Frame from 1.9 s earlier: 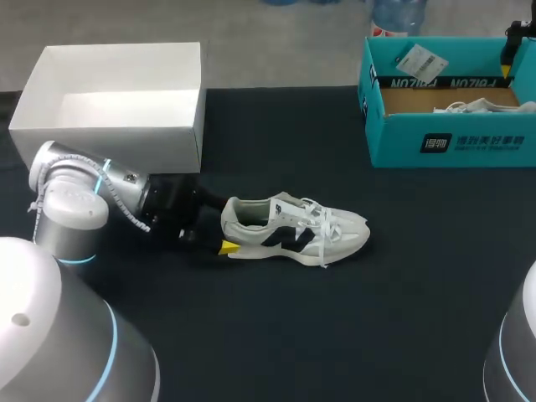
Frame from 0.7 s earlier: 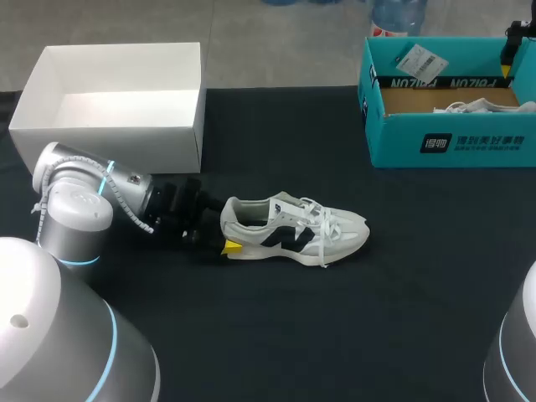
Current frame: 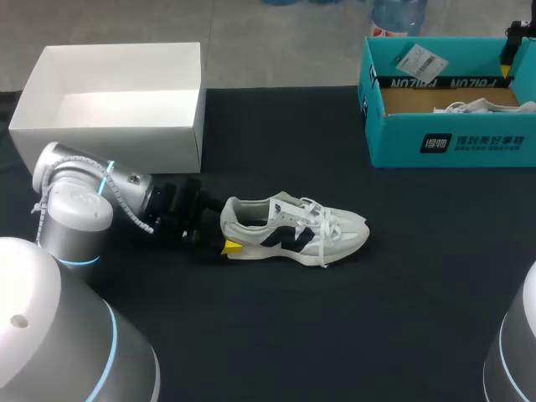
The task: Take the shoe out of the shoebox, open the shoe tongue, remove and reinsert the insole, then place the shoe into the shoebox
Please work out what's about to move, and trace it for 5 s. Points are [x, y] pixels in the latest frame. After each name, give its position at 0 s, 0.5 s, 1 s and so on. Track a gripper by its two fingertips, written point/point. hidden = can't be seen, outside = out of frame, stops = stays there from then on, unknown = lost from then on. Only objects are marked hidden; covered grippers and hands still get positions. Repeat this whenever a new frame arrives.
robot's right gripper: [506, 76]/outside [466, 84]/[510, 90] [418, 109]/[462, 116] [374, 137]/[418, 145] [371, 141]/[415, 149] [365, 144]/[409, 153] [321, 163]/[366, 168] [285, 175]/[330, 178] [269, 192]/[312, 191] [266, 208]/[306, 205] [284, 207]/[296, 206]

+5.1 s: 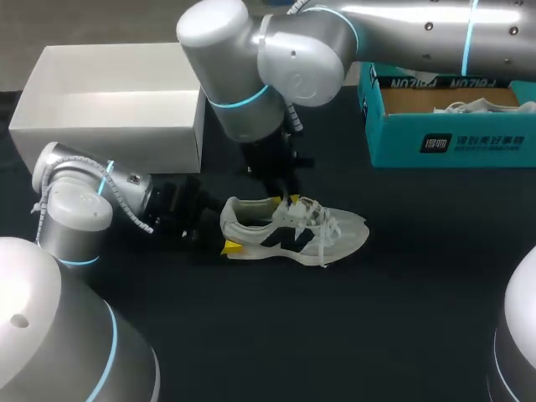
robot's right gripper: [286, 205]/[294, 204] [306, 202]/[307, 202] [337, 208]/[338, 208] [349, 220]/[350, 220] [347, 227]/[349, 227] [326, 214]/[359, 216] [300, 187]/[344, 183] [280, 183]/[321, 166] [279, 184]/[315, 161] [263, 181]/[288, 150] [271, 191]/[277, 156]

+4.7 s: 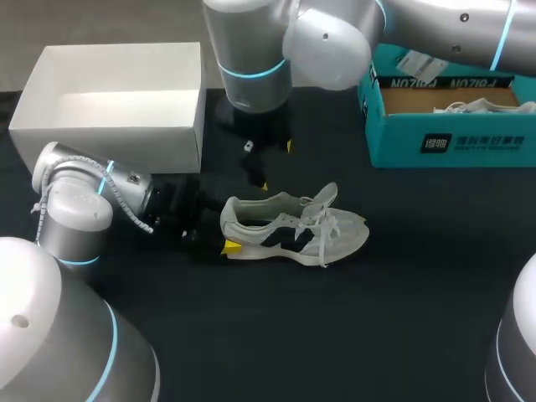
robot's right gripper: [264, 188]/[283, 155] [275, 192]/[274, 157] [274, 196]/[274, 174] [273, 186]/[273, 186] [273, 209]/[273, 209] [280, 222]/[280, 222] [281, 225]/[281, 225] [281, 235]/[281, 224] [282, 239]/[282, 239] [284, 228]/[284, 228] [283, 222]/[284, 216]

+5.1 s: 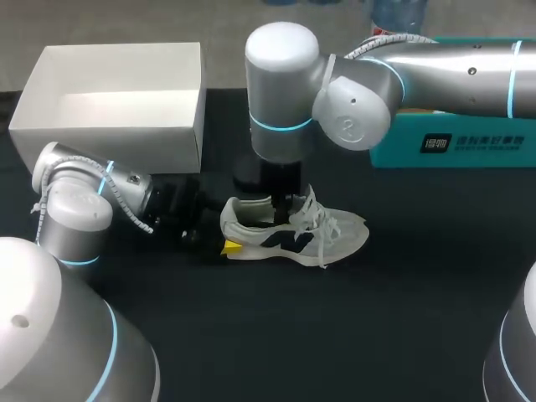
black insole: [294, 234] [294, 234] [294, 234] [294, 234] [294, 234] [296, 232] [296, 228] [296, 224] [294, 222] [291, 219] [290, 219]
robot's right gripper: [283, 227]/[283, 217] [280, 234]/[281, 222] [278, 240]/[278, 225] [276, 237]/[275, 236] [277, 236]/[277, 235] [283, 223]/[283, 222] [284, 216]/[284, 215] [284, 207]/[284, 206] [285, 204]/[285, 204] [275, 196]/[275, 196] [273, 206]/[272, 191]

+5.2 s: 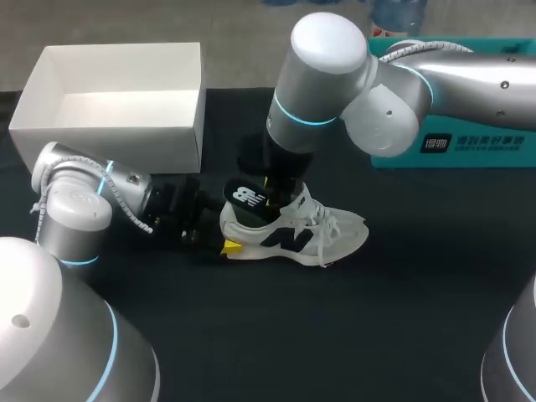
black insole: [289, 219] [289, 219] [285, 217] [281, 215] [277, 214] [277, 214] [274, 209] [269, 202] [267, 199] [268, 199] [268, 192]
robot's right gripper: [272, 205]/[270, 190] [270, 200]/[267, 187] [268, 203]/[265, 192] [260, 190]/[260, 190] [256, 193]/[253, 185] [261, 197]/[257, 190] [257, 200]/[256, 198] [253, 181]/[252, 180] [252, 173]/[252, 173] stops

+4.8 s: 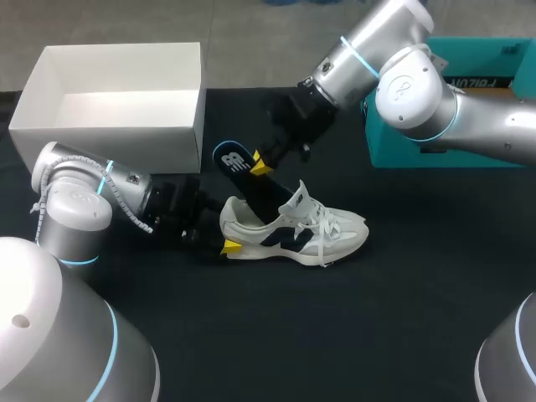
black insole: [268, 199] [268, 180] [277, 128] [292, 117] [313, 115] [327, 114] [334, 115] [339, 117] stops
robot's right gripper: [253, 174]/[253, 173] [256, 159]/[255, 158] [271, 111]/[271, 111] [286, 101]/[286, 100] [306, 93]/[306, 92] [327, 92]/[327, 92] [331, 92]/[330, 91] [341, 95]/[341, 95] stops

